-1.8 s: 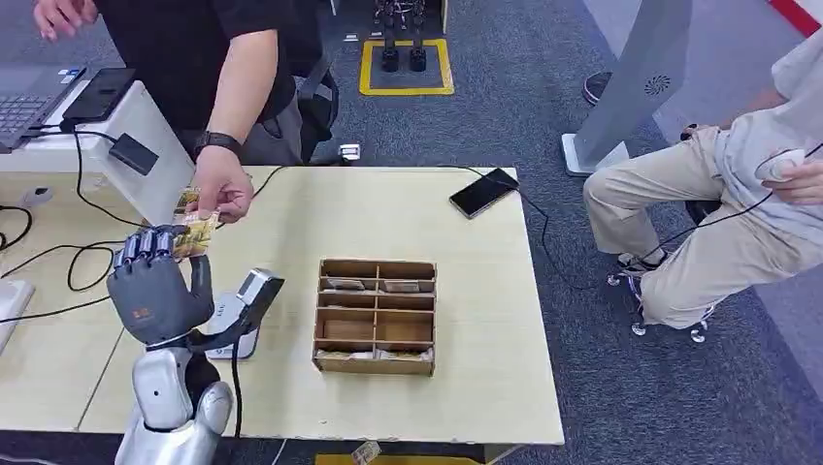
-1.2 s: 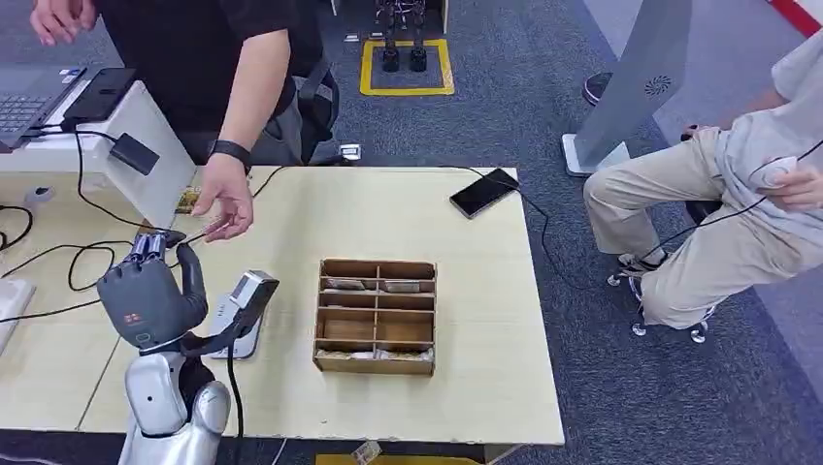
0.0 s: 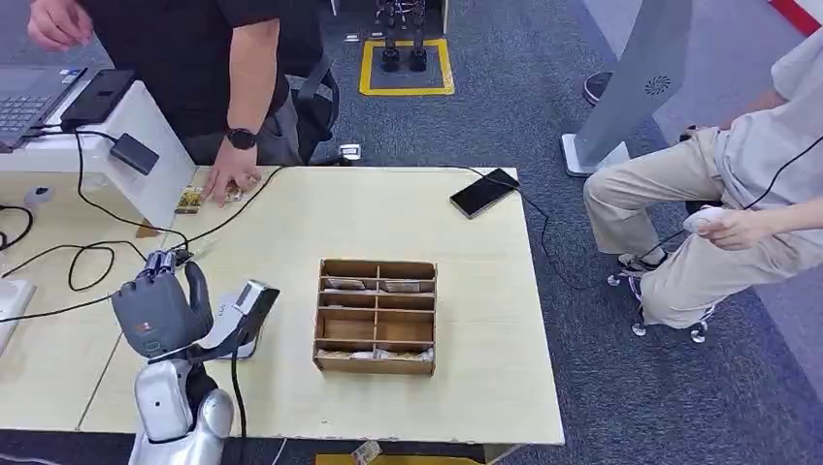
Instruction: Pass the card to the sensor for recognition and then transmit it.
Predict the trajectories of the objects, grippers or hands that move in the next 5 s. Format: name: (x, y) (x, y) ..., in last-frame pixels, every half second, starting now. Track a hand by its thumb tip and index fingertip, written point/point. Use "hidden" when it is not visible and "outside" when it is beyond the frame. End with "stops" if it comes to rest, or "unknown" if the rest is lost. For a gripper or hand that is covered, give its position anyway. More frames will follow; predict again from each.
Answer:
yellow printed card: (184, 256) (221, 283) (230, 293) (232, 299) (233, 304) (235, 306) (236, 306) (253, 289) (245, 244) (245, 207) (238, 185)
grey robot hand: (190, 263)/(177, 254) (213, 288)/(208, 280) (221, 300)/(216, 290) (225, 305)/(220, 295) (230, 311)/(226, 302) (235, 315)/(230, 305) (236, 316)/(231, 306) (243, 300)/(237, 289) (227, 255)/(218, 246) (233, 213)/(216, 203) (260, 202)/(193, 170)
left hand of person in black: (87, 37)/(78, 41) (92, 32)/(85, 38) (95, 29)/(89, 35) stops
right hand of person in black: (207, 194)/(220, 203) (210, 195)/(224, 202) (212, 194)/(225, 201) (214, 195)/(227, 200) (216, 195)/(229, 200) (216, 195)/(229, 200) (215, 195)/(228, 201) (220, 179)/(226, 198) (226, 200)/(253, 224) (245, 196)/(256, 208) (238, 177)/(246, 182)
right hand of person in grey: (711, 213)/(698, 230) (704, 215)/(691, 232) (701, 217)/(686, 237) (696, 221)/(683, 242) (690, 224)/(680, 245) (688, 224)/(678, 246) (724, 165)/(704, 190) (733, 127)/(709, 146) (723, 103)/(697, 123) (722, 80)/(693, 103) (764, 79)/(728, 97)

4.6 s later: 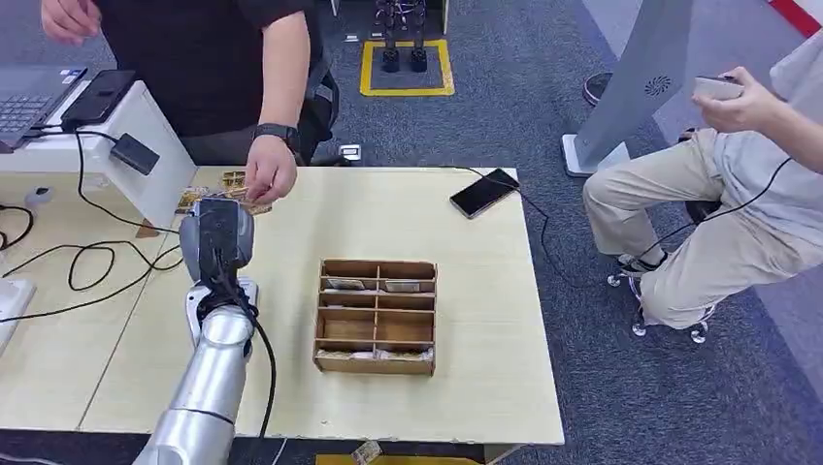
yellow printed card: (246, 200) (237, 181) stops
yellow printed card: (345, 355) (345, 355) (345, 355) (345, 355) (345, 355) (345, 355) (345, 355) hidden hidden hidden (343, 338)
wooden compartment box: (375, 317) (375, 317) (375, 317) (375, 317) (375, 317) (375, 317) (375, 317) (375, 317) (375, 317) (375, 317) (372, 301)
grey robot hand: (235, 206)/(216, 195) (266, 202)/(188, 163) (284, 224)/(219, 181) (331, 301)/(285, 209) (381, 358)/(364, 250) (396, 368)/(398, 268) (395, 369)/(399, 272) (392, 357)/(402, 270) (392, 350)/(403, 267) (401, 347)/(393, 255) (395, 338)/(363, 235)
left hand of person in black: (99, 24)/(93, 32) (99, 24)/(93, 33) (96, 24)/(90, 33) (103, 68)/(81, 86) (102, 60)/(84, 77) (110, 59)/(104, 73) (110, 59)/(101, 73) (110, 56)/(100, 70) (108, 51)/(97, 65) (116, 48)/(106, 62) (125, 55)/(114, 69)
right hand of person in black: (249, 193)/(255, 202) (235, 173)/(244, 177) (237, 176)/(251, 185) (216, 193)/(231, 202) (217, 193)/(234, 206) (210, 190)/(226, 199) (213, 188)/(226, 201) (215, 191)/(229, 201) (259, 211)/(274, 226) (324, 244)/(337, 254) (348, 240)/(361, 244)
right hand of person in grey: (723, 76)/(693, 99) (774, 80)/(737, 96) (810, 74)/(795, 105) (804, 82)/(784, 116) (775, 96)/(768, 116) (764, 104)/(751, 115) (758, 108)/(745, 118) (760, 103)/(747, 114) (774, 93)/(762, 110) (791, 87)/(774, 113) (793, 90)/(774, 117)

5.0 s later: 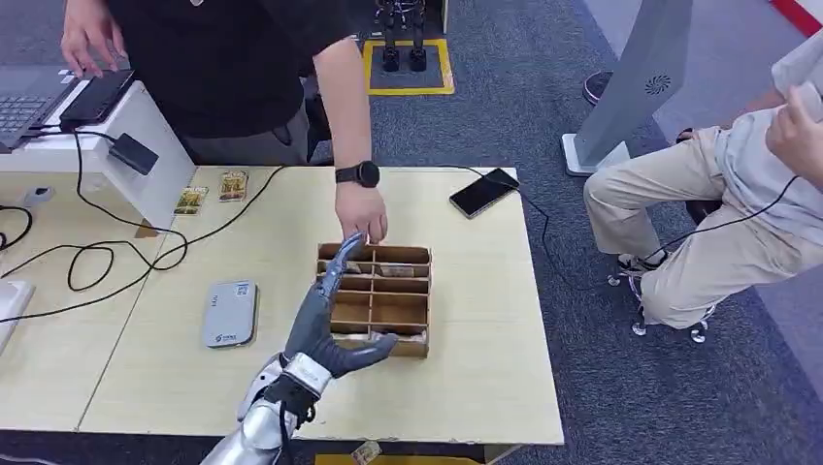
yellow printed card: (343, 338) (345, 328) (346, 329) (348, 325) (349, 322) (354, 317) (355, 316) (355, 316) (352, 312) stops
wooden compartment box: (372, 301) (373, 290) (374, 290) (375, 287) (375, 284) (382, 282) stops
grey robot hand: (395, 338)/(363, 235) (381, 328)/(342, 231) (378, 330)/(354, 245) (373, 329)/(357, 250) (369, 328)/(359, 255) (362, 332)/(360, 262) (359, 332)/(369, 271) (356, 321)/(363, 311) (355, 319)/(361, 307) (344, 314)/(341, 274) (335, 311)/(323, 248)
right hand of person in black: (348, 240)/(361, 244) (347, 240)/(360, 240) (346, 239)/(359, 241) (342, 235)/(355, 239) (338, 232)/(352, 237) (346, 228)/(360, 233) (329, 220)/(352, 218) (319, 222)/(343, 224) (323, 225)/(348, 229) (310, 224)/(331, 224) (296, 237)/(318, 239)
right hand of person in grey: (793, 90)/(774, 117) (764, 110)/(751, 122) (743, 121)/(734, 134) (737, 127)/(725, 138) (730, 134)/(716, 143) (724, 139)/(708, 148) (720, 147)/(703, 157) (710, 153)/(692, 164) (711, 152)/(694, 161) stops

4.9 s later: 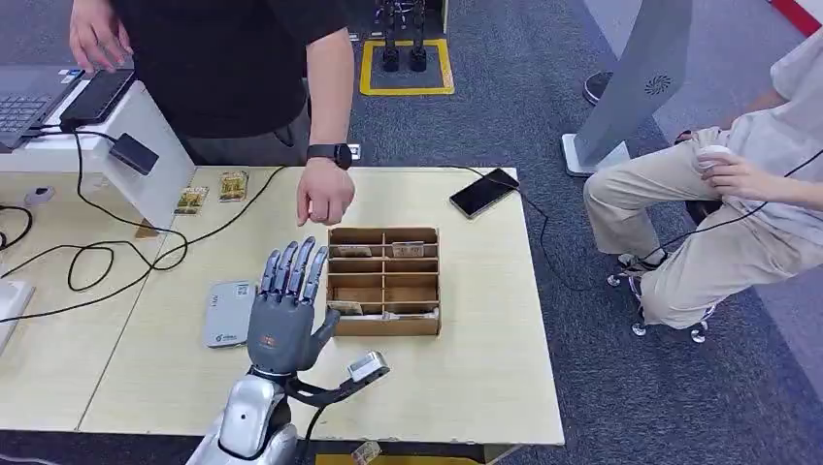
yellow printed card: (345, 308) (352, 317) (354, 317) (355, 317) (355, 317) (355, 317) (355, 321) (355, 321) (342, 298) (324, 274) (285, 235)
grey robot hand: (336, 311)/(324, 248) (333, 310)/(320, 247) (340, 330)/(341, 269) (341, 342)/(348, 281) (334, 340)/(334, 278) (334, 330)/(335, 297) (341, 328)/(346, 317) (345, 328)/(350, 317) (321, 299)/(333, 289) (293, 271)/(310, 262) (255, 238)/(270, 225)
left hand of person in black: (131, 51)/(122, 62) (130, 51)/(121, 63) (133, 50)/(125, 61) (136, 47)/(128, 57) (138, 43)/(131, 54) (140, 43)/(133, 53) (141, 45)/(135, 55) (141, 45)/(136, 54) (117, 54)/(99, 70) (99, 65)/(71, 87) (103, 53)/(76, 74)
right hand of person in black: (300, 224)/(318, 221) (283, 293)/(321, 310) (312, 244)/(335, 251) (327, 226)/(347, 227) (325, 224)/(349, 226) (324, 228)/(343, 228) (323, 232)/(336, 231) (314, 220)/(321, 224) (309, 208)/(317, 220) (298, 200)/(310, 222) (265, 161)/(289, 229)
right hand of person in grey: (715, 153)/(700, 162) (714, 162)/(697, 172) (711, 165)/(694, 176) (708, 168)/(692, 180) (706, 169)/(689, 180) (707, 168)/(689, 180) (707, 168)/(689, 180) (716, 153)/(701, 162) (746, 122)/(730, 133) (761, 96)/(744, 108) (714, 94)/(682, 113)

